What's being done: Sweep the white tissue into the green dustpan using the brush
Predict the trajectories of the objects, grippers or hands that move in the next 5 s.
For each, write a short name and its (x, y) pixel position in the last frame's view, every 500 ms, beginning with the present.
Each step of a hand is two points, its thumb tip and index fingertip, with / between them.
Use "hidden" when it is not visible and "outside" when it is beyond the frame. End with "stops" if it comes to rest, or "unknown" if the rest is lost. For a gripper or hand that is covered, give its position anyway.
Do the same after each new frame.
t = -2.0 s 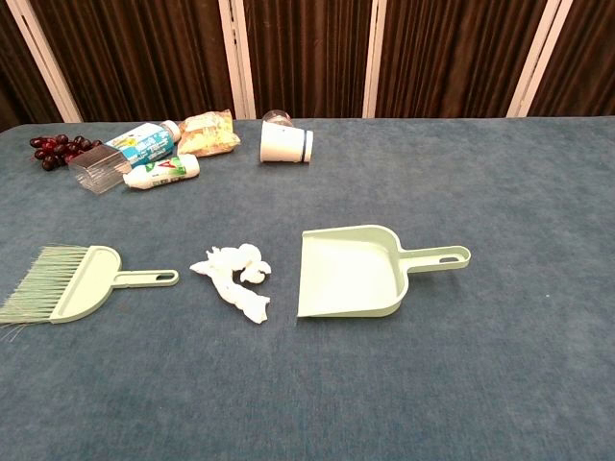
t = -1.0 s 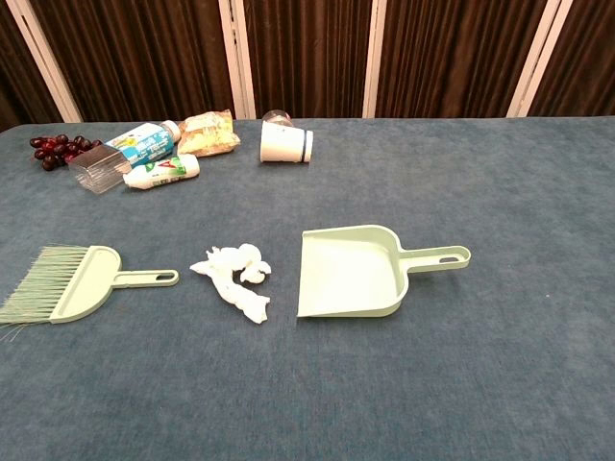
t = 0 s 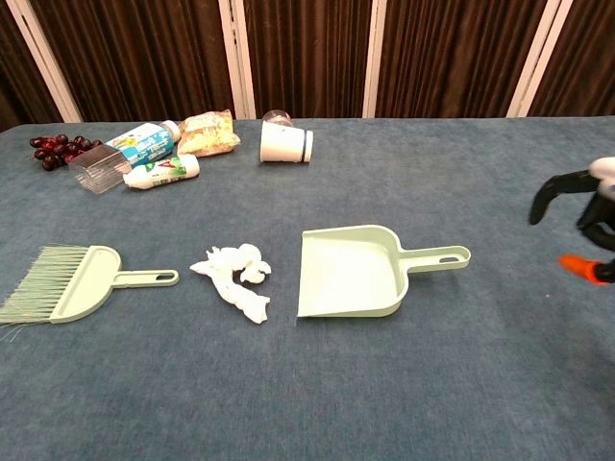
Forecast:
left robot hand: outside outside outside outside outside outside (0, 268)/(42, 178) (61, 257)/(80, 219) (108, 267)/(120, 237) (134, 292)/(144, 264) (136, 294)/(140, 275)
right robot hand: (561, 259)/(533, 222) (473, 268)/(453, 234) (454, 268)/(436, 233) (452, 278)/(435, 243) (448, 279)/(437, 251) (442, 280)/(433, 253) (437, 280)/(429, 254) (435, 273)/(425, 247) stops

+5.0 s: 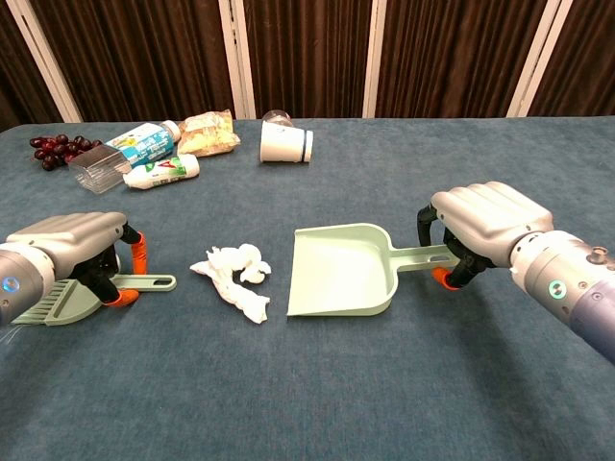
green hand brush: (74, 286) (104, 261) (144, 252) (198, 254) (250, 243) (309, 217) (323, 187) (267, 170) (234, 168) (210, 165) (187, 194)
long twisted white tissue: (233, 289) (233, 289) (233, 289) (234, 289) (249, 285) (298, 267) (328, 272) (323, 279) stops
crumpled white tissue: (244, 262) (244, 262) (244, 262) (246, 262) (258, 259) (299, 249) (336, 244) (337, 245) (338, 247) stops
left robot hand: (136, 294)/(140, 275) (155, 257)/(158, 234) (187, 239)/(188, 215) (239, 232)/(236, 208) (291, 217)/(285, 194) (343, 187)/(334, 164) (349, 153)/(339, 129) (287, 136)/(284, 114) (247, 137)/(246, 115) (217, 133)/(219, 111) (180, 159)/(183, 144)
right robot hand: (434, 272)/(425, 246) (432, 269)/(422, 243) (431, 265)/(421, 240) (429, 268)/(420, 243) (426, 271)/(417, 246) (426, 270)/(417, 245) (430, 269)/(420, 244) (432, 271)/(423, 246) (436, 274)/(411, 217) (459, 270)/(420, 191) (495, 257)/(453, 174)

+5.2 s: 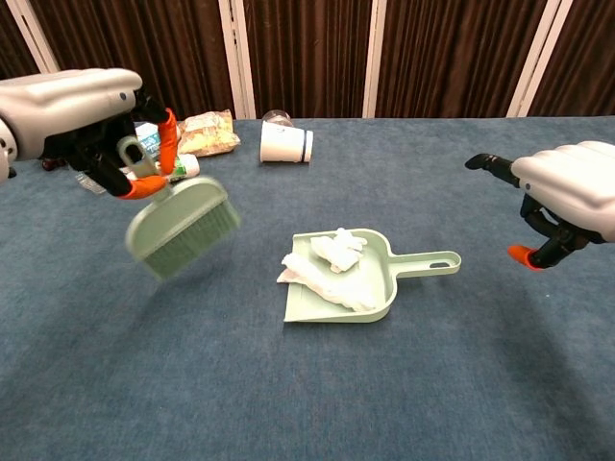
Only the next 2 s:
green hand brush: (178, 217) (102, 245) (101, 242) (133, 297) (140, 309)
left robot hand: (163, 181)/(167, 171) (93, 215)/(141, 143) (76, 169)/(127, 50) (28, 130)/(54, 4) outside
right robot hand: (509, 250)/(467, 165) (517, 241)/(475, 156) (531, 227)/(490, 140) (552, 219)/(511, 128) outside

